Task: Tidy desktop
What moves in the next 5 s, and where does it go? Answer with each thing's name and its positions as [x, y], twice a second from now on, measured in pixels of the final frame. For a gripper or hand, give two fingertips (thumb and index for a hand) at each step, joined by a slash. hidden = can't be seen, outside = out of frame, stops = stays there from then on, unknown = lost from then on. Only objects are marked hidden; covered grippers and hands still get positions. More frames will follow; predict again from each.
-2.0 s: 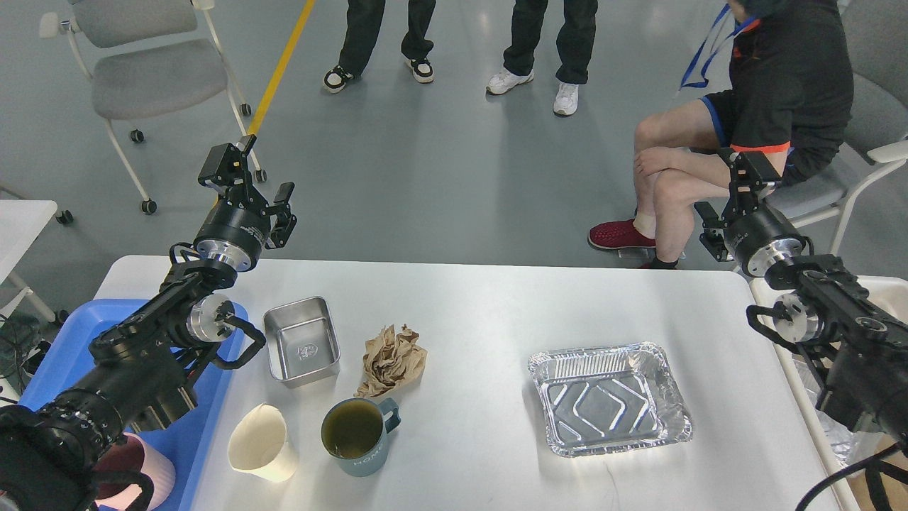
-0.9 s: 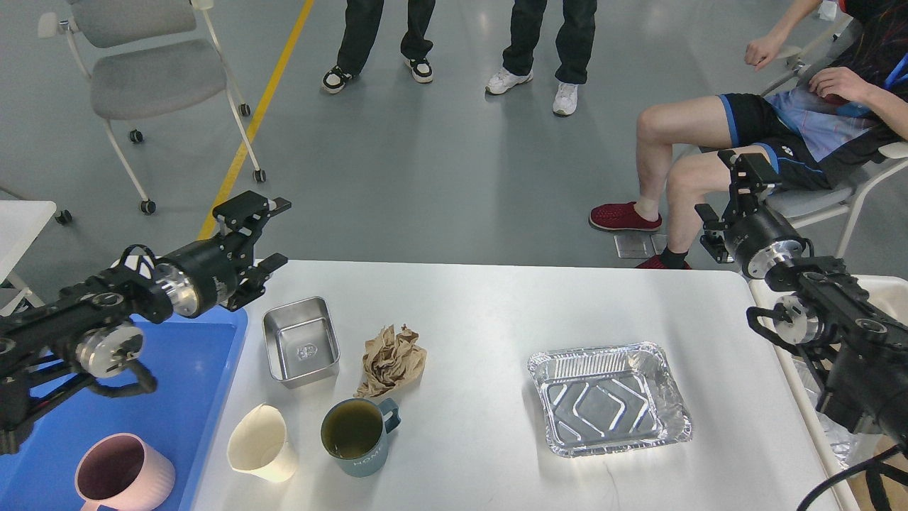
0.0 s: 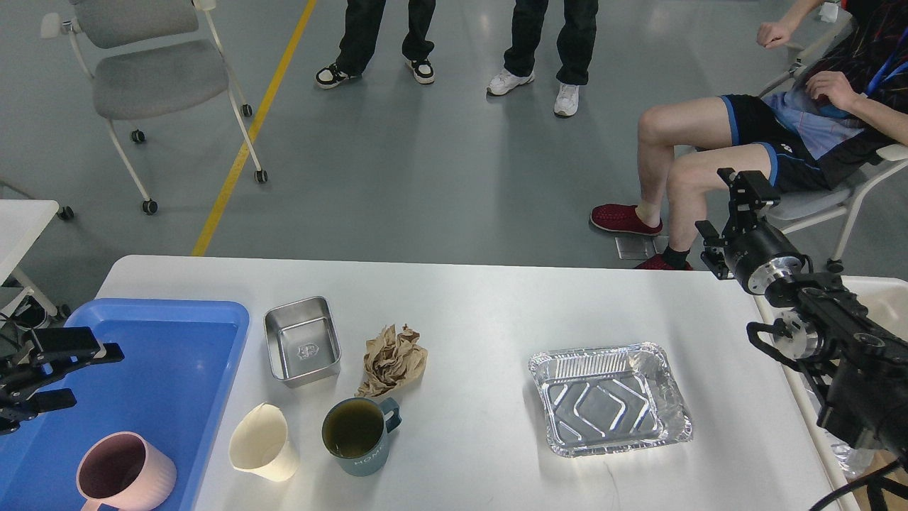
teal mug: [359, 436] [359, 436] [359, 436] [359, 436] [359, 436] [359, 436] [359, 436] [359, 447] [373, 425] [329, 327] [167, 306]
hand on the left: [775, 43]/[760, 43] [770, 83]/[760, 90] [816, 89]/[809, 98] [813, 97]/[806, 105] stops
robot's left gripper: [119, 353]/[73, 394] [245, 330]/[200, 349] [329, 366]/[286, 358] [323, 397]/[280, 385] [326, 397]/[284, 385] [349, 411]/[310, 398] [339, 423]/[325, 418] [331, 434]/[325, 432] [340, 409]/[340, 409] [306, 310]/[306, 310] [113, 291]/[112, 291]
robot's right gripper: [714, 169]/[694, 217] [711, 171]/[691, 219] [718, 174]/[699, 222] [726, 175]/[706, 223] [732, 175]/[712, 223] stops

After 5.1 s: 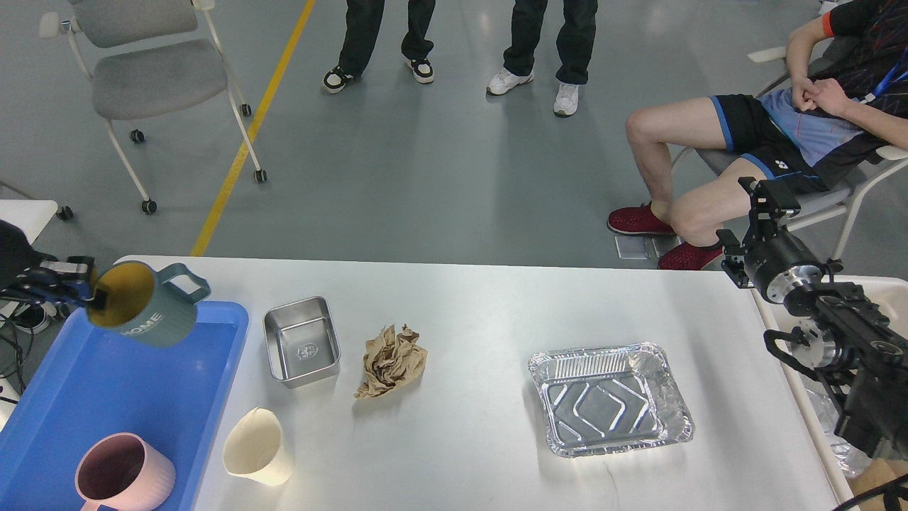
teal mug: [148, 304] [3, 451] [8, 446] [26, 469] [26, 479] stops
hand on the right: [816, 81]/[804, 94] [817, 84]/[806, 96] [817, 81]/[806, 92] [816, 80]/[804, 91] [822, 74]/[805, 85] [840, 67]/[809, 78] [831, 63]/[800, 77] [834, 67]/[803, 78] [833, 75]/[804, 85] [824, 87]/[800, 92] [823, 85]/[799, 92]
robot's left gripper: [89, 301]/[88, 302] outside outside outside outside [52, 328]/outside [266, 179]/[227, 195] [231, 162]/[208, 191] [152, 213]/[125, 244] [82, 277]/[40, 307] [97, 287]/[50, 324]

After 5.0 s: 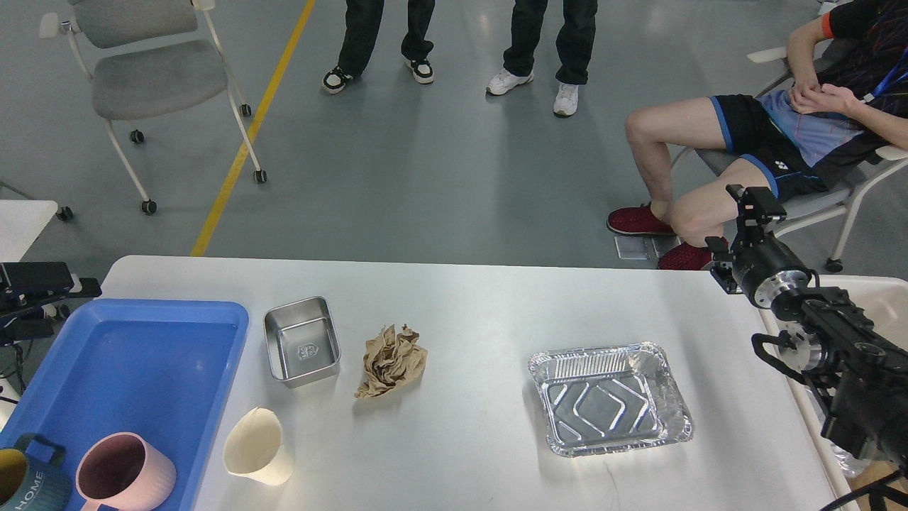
small steel container: [302, 341] [302, 341] [302, 341] [302, 341] [301, 341] [297, 343] [294, 338] [286, 288] [237, 213] [204, 203] [168, 291]
robot's left gripper: [97, 287]/[50, 324] [129, 286]/[87, 324] [272, 327]/[231, 354] [286, 350]/[246, 375] [292, 353]/[273, 365] [275, 363]/[267, 368] [271, 364]/[271, 364] [259, 314]/[259, 314] [195, 203]/[195, 203] [153, 233]/[152, 233] [119, 333]/[118, 334]

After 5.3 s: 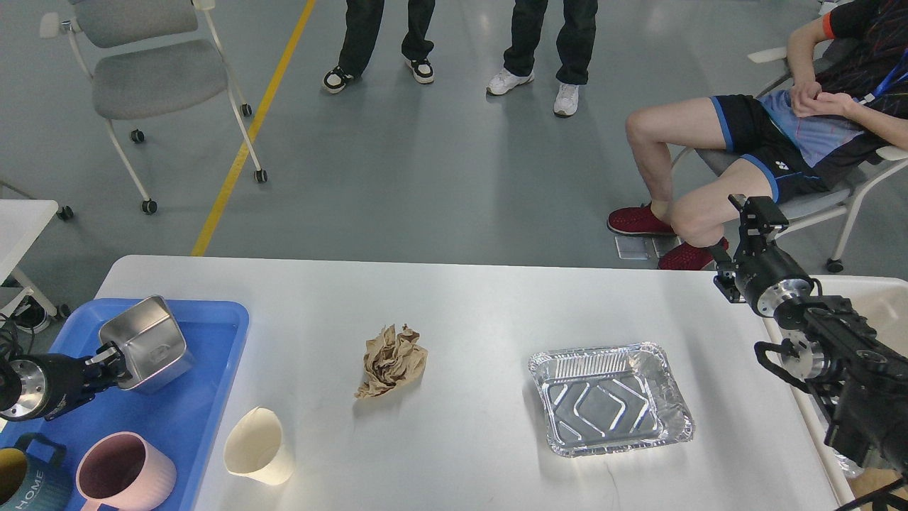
robot's left gripper: [120, 376]/[119, 378] [128, 371]/[100, 395] [129, 360]/[84, 400] [131, 364]/[86, 404] [131, 363]/[86, 403] [130, 358]/[86, 399] [100, 293]/[57, 334] [196, 168]/[168, 210] [279, 158]/[262, 204] [289, 144]/[321, 196] [266, 203]/[316, 235]

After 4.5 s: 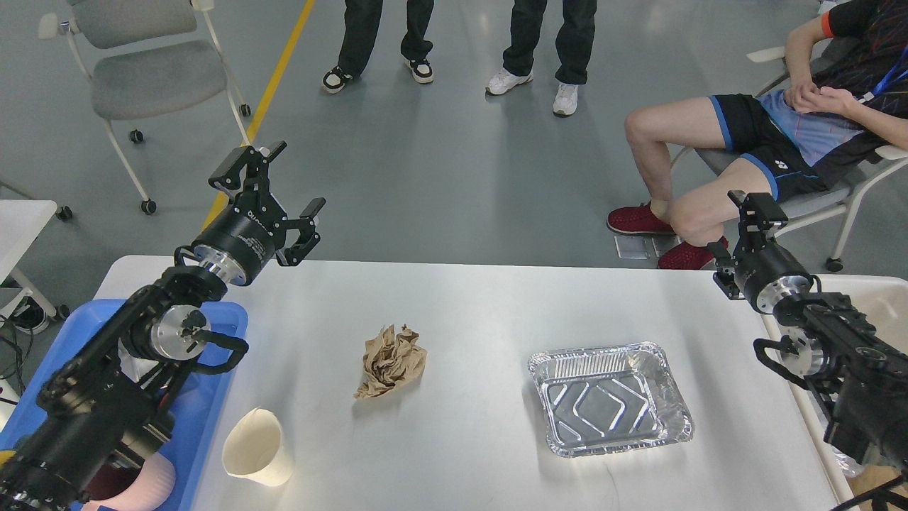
aluminum foil tray: [610, 399] [610, 399] [610, 399] [610, 399] [610, 399] [610, 399] [610, 399] [610, 399] [610, 399] [607, 399] [604, 366]
robot's left gripper: [284, 149]/[319, 199] [263, 206]/[314, 237] [286, 226]/[333, 258] [301, 228]/[346, 262] [306, 227]/[351, 262] [322, 232]/[364, 268] [323, 235]/[365, 271] [324, 237]/[366, 274] stops
robot's right gripper: [727, 192]/[709, 239] [726, 193]/[708, 240] [723, 187]/[709, 236] [742, 255]/[767, 298] [847, 335]/[903, 369] outside [746, 371]/[798, 384] [682, 403]/[731, 412] [649, 398]/[687, 403] [648, 401]/[648, 401] [645, 385]/[645, 385]

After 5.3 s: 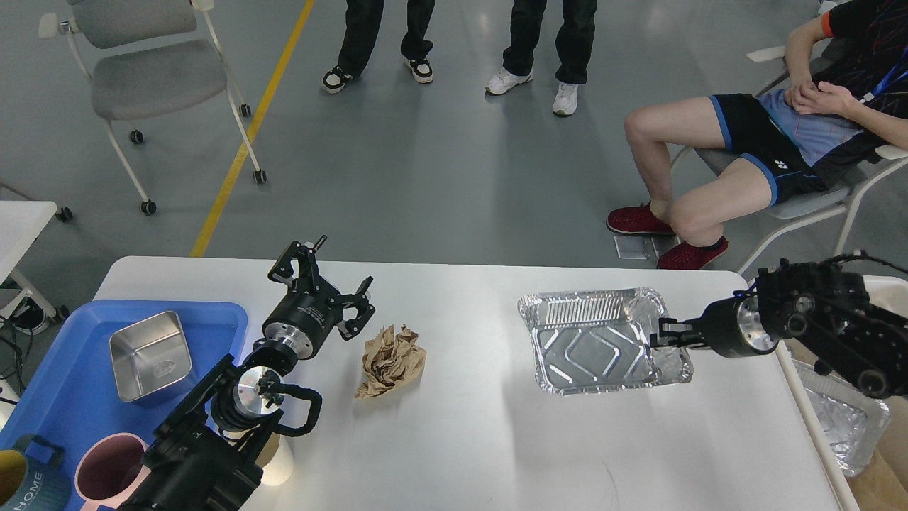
aluminum foil tray: [603, 341] [603, 269] [569, 263] [548, 269] [548, 271] [544, 273] stops
robot's left gripper: [328, 241]/[368, 278] [328, 242]/[369, 279] [326, 247]/[367, 284] [332, 248]/[371, 286] [365, 283]/[367, 334] [259, 291]/[239, 341] [188, 353]/[145, 398] [204, 401]/[158, 432] [250, 431]/[207, 457] [269, 454]/[248, 466] [256, 466]/[256, 466]
robot's right gripper: [648, 344]/[648, 344] [664, 263]/[664, 263] [613, 274]/[613, 274] [600, 277]/[600, 277] [603, 278]/[603, 278] [598, 284]/[598, 284] [588, 289]/[588, 289] stops

